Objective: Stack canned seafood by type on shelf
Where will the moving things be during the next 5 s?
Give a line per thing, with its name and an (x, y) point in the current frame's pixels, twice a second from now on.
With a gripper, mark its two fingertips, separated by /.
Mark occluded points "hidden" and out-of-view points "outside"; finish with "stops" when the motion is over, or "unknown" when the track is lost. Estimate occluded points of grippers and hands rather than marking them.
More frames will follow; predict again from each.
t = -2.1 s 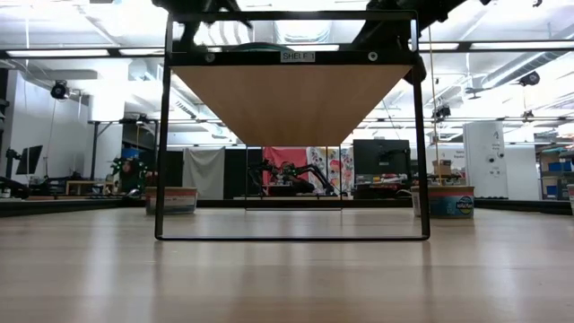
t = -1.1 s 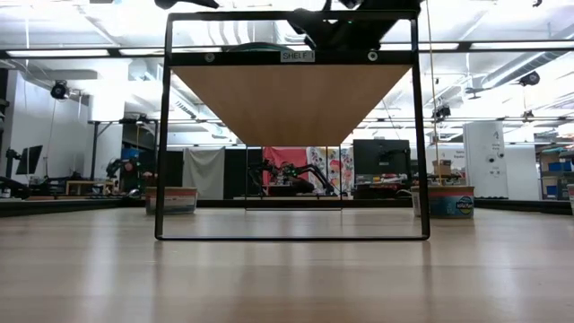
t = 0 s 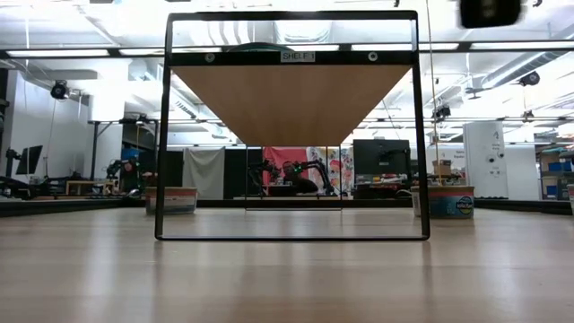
teal-labelled salmon can with gold bottom: hidden hidden hidden hidden (570, 214) (566, 215) (561, 217) (560, 217) (566, 176) (568, 175) (570, 180)
robot's right gripper: (459, 15)/(459, 16) outside outside outside outside outside outside outside outside outside outside

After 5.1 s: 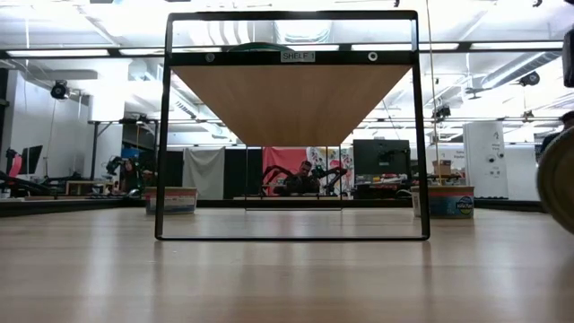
teal-labelled salmon can with gold bottom: (570, 180) (569, 181) (568, 182) (567, 182) (563, 182) (563, 84) (403, 46) (336, 45) hidden hidden hidden
robot's right gripper: outside outside outside outside outside outside (409, 34)/(404, 38) (353, 64)/(348, 63) (341, 93)/(336, 89) (339, 103)/(333, 98) (336, 99)/(331, 96)

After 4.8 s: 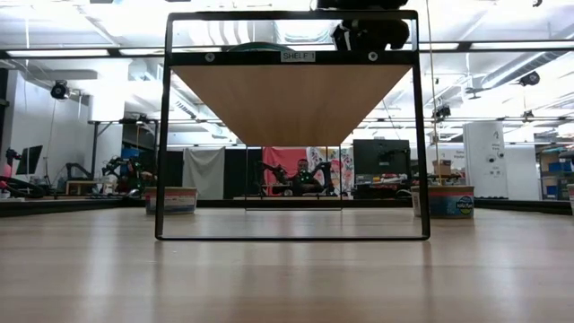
robot's right gripper: (338, 103)/(331, 99) (334, 67)/(333, 71) (366, 24)/(372, 40) (472, 37)/(477, 48) outside outside outside outside outside outside outside

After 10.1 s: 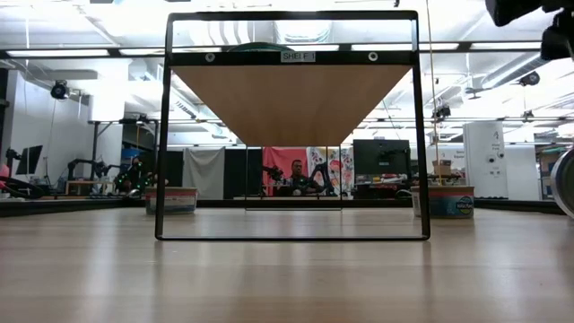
silver seafood can: (570, 182) (570, 182) (545, 130) (521, 79) hidden (303, 53) hidden hidden hidden hidden hidden
robot's right gripper: outside outside outside outside (363, 14)/(369, 30) (307, 43)/(309, 55) (302, 61)/(304, 73) (323, 85)/(326, 97) (323, 97)/(327, 108) (325, 104)/(330, 115) (324, 103)/(332, 121)

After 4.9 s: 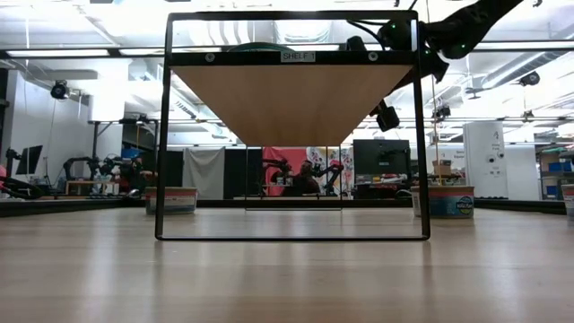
robot's right gripper: (325, 103)/(332, 120) (322, 94)/(329, 112) (320, 95)/(329, 113) (317, 95)/(327, 114) (313, 99)/(324, 117) (319, 97)/(331, 114) (318, 102)/(330, 119) (330, 93)/(344, 110) (366, 64)/(379, 82) (397, 60)/(410, 78) (449, 138)/(459, 143)

